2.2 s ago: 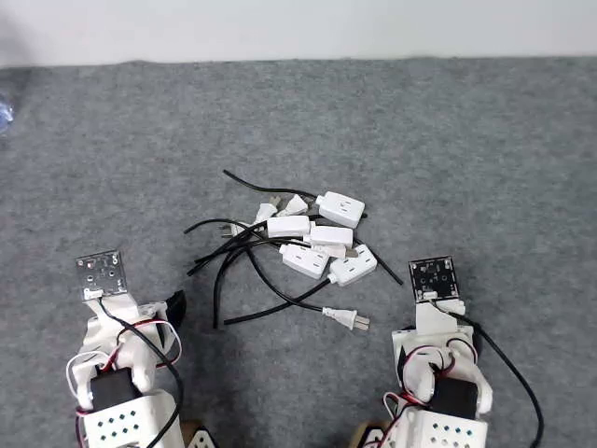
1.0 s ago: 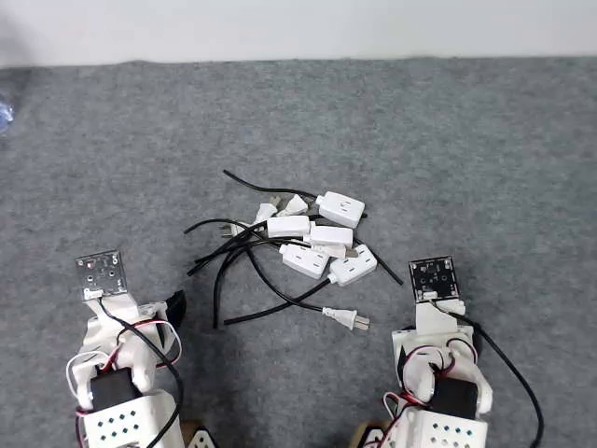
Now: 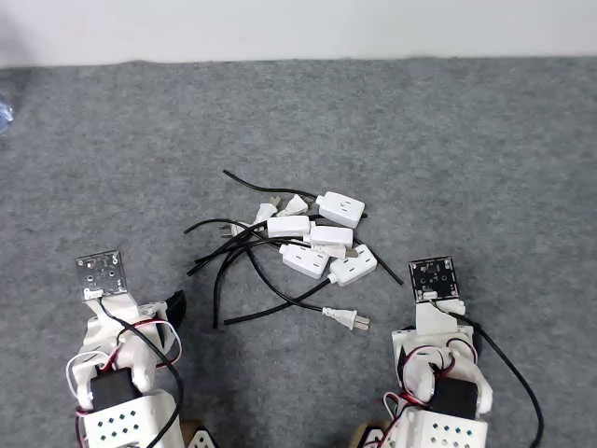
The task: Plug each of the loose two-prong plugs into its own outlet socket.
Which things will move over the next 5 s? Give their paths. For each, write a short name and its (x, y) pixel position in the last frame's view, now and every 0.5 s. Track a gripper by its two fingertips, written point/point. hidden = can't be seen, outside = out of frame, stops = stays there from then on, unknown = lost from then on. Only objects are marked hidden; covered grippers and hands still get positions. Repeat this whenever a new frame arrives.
left gripper: (119, 313)/(183, 290) (119, 313)/(183, 290) (121, 310)/(184, 288) (130, 295)/(194, 278) (150, 281)/(215, 272) (170, 268)/(236, 266) (174, 269)/(241, 270) (174, 262)/(241, 266) (155, 211)/(218, 213) (78, 219)/(137, 195) (120, 236)/(165, 235)
right gripper: (410, 327)/(472, 329) (410, 327)/(472, 329) (407, 327)/(470, 326) (389, 326)/(455, 314) (368, 322)/(430, 300) (347, 318)/(405, 286) (332, 257)/(394, 227) (334, 267)/(395, 237) (352, 259)/(416, 235) (434, 228)/(505, 239) (417, 233)/(484, 229)

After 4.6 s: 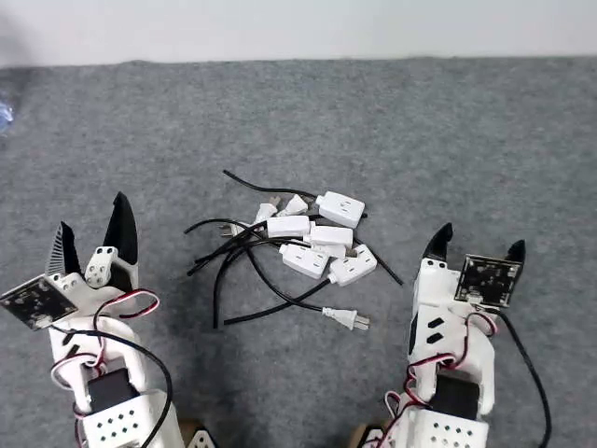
left gripper: (63, 221)/(120, 191) (134, 240)/(177, 246) (205, 259)/(233, 301) (125, 200)/(192, 198) (138, 202)/(203, 202) (141, 206)/(205, 206) (144, 211)/(208, 211) (160, 223)/(221, 229) (187, 240)/(245, 261) (187, 248)/(245, 271) (195, 243)/(253, 271)
right gripper: (451, 222)/(522, 240) (409, 236)/(474, 226) (368, 250)/(426, 213) (423, 224)/(498, 222) (419, 223)/(493, 221) (385, 254)/(444, 234) (357, 278)/(408, 242) (357, 278)/(420, 237) (357, 278)/(401, 245) (358, 278)/(395, 251) (361, 279)/(402, 251)

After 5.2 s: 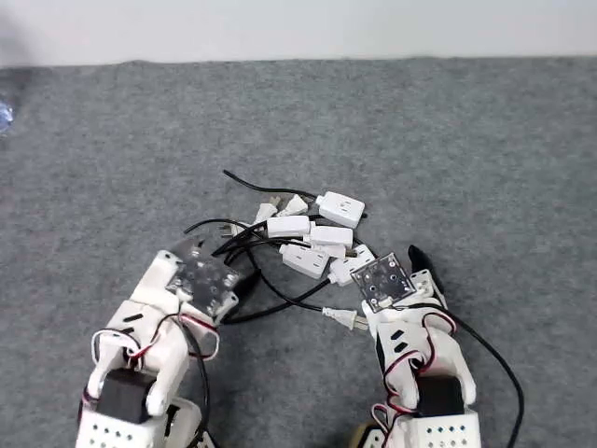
white two-prong plug with black cord: (303, 248) (303, 248) (303, 248) (303, 248) (303, 248) (308, 246) (331, 238) (354, 229) (390, 237) (428, 251) (466, 264)
left gripper: (202, 237)/(260, 271) (201, 227)/(257, 245) (123, 259)/(187, 244) (103, 270)/(162, 240) (97, 270)/(155, 236) (96, 268)/(154, 232) (98, 268)/(156, 232) (100, 268)/(157, 232) (101, 267)/(159, 232) stops
right gripper: (361, 279)/(411, 245) (364, 279)/(414, 245) (364, 279)/(414, 245) (344, 250)/(389, 208) (334, 255)/(363, 215) (332, 264)/(345, 230) (353, 257)/(361, 230) (373, 250)/(377, 230) (404, 258)/(410, 237) (439, 270)/(448, 247) (473, 282)/(485, 257)

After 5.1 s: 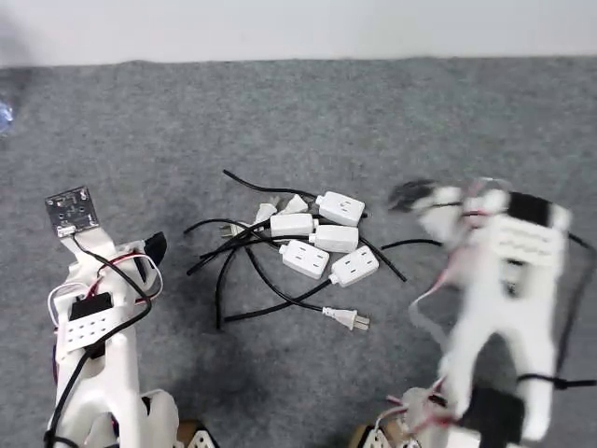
white two-prong plug with black cord: (321, 306) (321, 306) (321, 306) (322, 307) (324, 308) hidden (528, 244) (570, 264) (548, 258) hidden hidden
right gripper: (480, 285)/(493, 259) (377, 323)/(393, 289) (336, 335)/(352, 299) (339, 332)/(352, 302) (343, 329)/(352, 309) (408, 292)/(417, 277) (521, 267)/(531, 253) (582, 284)/(588, 270) (561, 281)/(570, 265) (517, 276)/(533, 253) (458, 279)/(475, 246)

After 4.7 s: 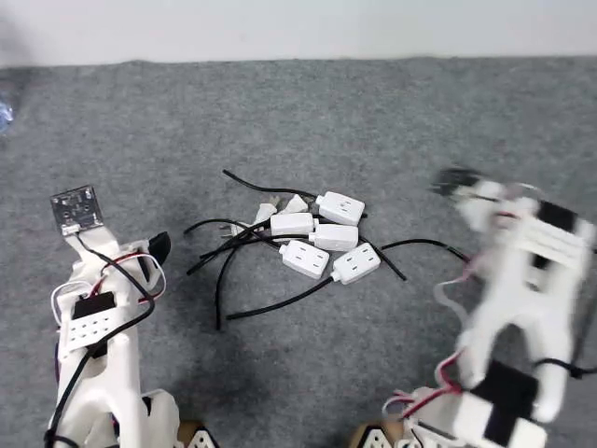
white outlet socket with black cord: (339, 273) (339, 273) (339, 273) (329, 277) (315, 296) (315, 296) (305, 306) (296, 315) stops
white outlet socket with black cord: (290, 253) (290, 253) (290, 253) (289, 253) (282, 260) (281, 262) (277, 266) (272, 271) stops
white outlet socket with black cord: (318, 240) (318, 240) (318, 240) (311, 241) (300, 251) (299, 254) (294, 258) (289, 261) stops
left gripper: (108, 264)/(167, 231) (92, 267)/(147, 228) (76, 271)/(127, 225) (78, 270)/(129, 224) (81, 267)/(132, 223) (81, 267)/(132, 223) (60, 274)/(107, 226) (79, 270)/(129, 238) (192, 263)/(248, 280) (275, 278)/(317, 322) (287, 275)/(316, 322)
right gripper: (497, 275)/(518, 247) (432, 281)/(446, 246) (368, 287)/(375, 245) (363, 283)/(372, 239) (358, 289)/(361, 240) (353, 299)/(349, 250) (343, 299)/(338, 251) (345, 291)/(342, 245) (385, 270)/(405, 234) (431, 262)/(478, 247) (438, 265)/(486, 253)

